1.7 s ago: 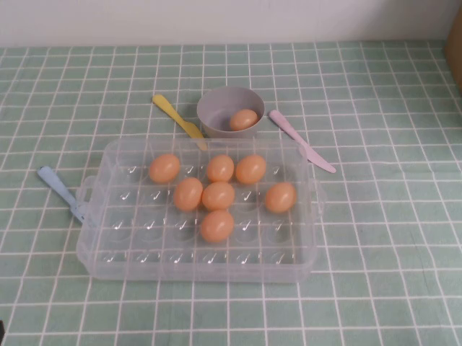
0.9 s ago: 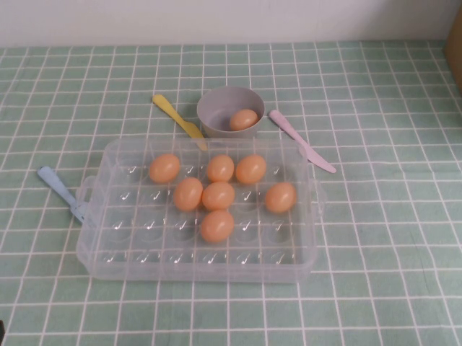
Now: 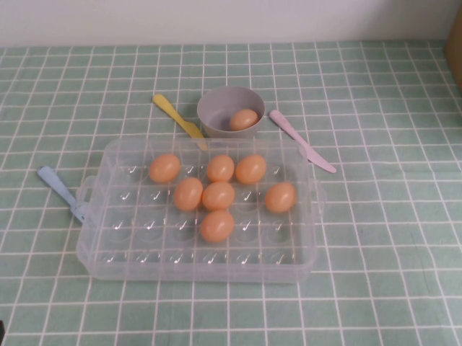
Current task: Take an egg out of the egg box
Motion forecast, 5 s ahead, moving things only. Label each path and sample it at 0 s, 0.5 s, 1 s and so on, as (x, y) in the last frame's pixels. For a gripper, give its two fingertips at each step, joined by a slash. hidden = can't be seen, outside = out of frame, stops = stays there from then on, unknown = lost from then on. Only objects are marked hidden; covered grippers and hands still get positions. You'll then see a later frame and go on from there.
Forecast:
black robot gripper: outside outside outside (248, 217)/(267, 228) (222, 210)/(249, 226) (206, 240)/(243, 219) (199, 236)/(240, 216) (196, 238)/(240, 223) (193, 240)/(240, 231) (191, 241)/(238, 233) (193, 241)/(235, 232)

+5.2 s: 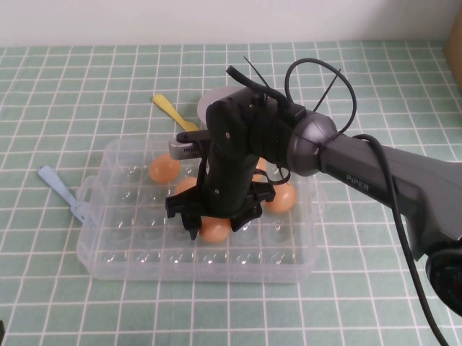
brown egg: (214, 226) (223, 184) (231, 141) (239, 98) hidden hidden (233, 115) (254, 99) hidden hidden hidden
black robot gripper: (193, 239)/(234, 231) (204, 194)/(239, 186) (215, 149)/(244, 141) (226, 104)/(250, 97) (225, 104)/(247, 96) (224, 106)/(245, 97) (224, 119)/(244, 109) (245, 109)/(264, 100) (259, 100)/(275, 91) (257, 102)/(273, 93) (255, 106)/(270, 96)

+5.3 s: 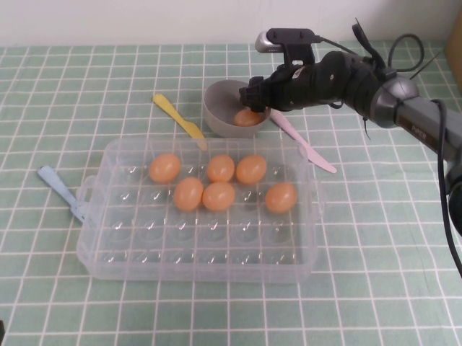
brown egg: (260, 101) hidden (246, 102) (217, 105) (221, 102) (236, 102) (228, 102) (229, 102) (234, 103) (222, 104) (235, 103)
brown egg: (248, 118) (237, 118) (239, 119) (240, 120) (232, 120) (235, 122) stops
black robot gripper: (254, 110)/(269, 99) (251, 106)/(264, 95) (247, 107)/(258, 95) (253, 101)/(240, 97) (255, 105)/(240, 92) (286, 160)/(266, 148) (378, 222)/(362, 206) (445, 272)/(439, 242) outside outside outside

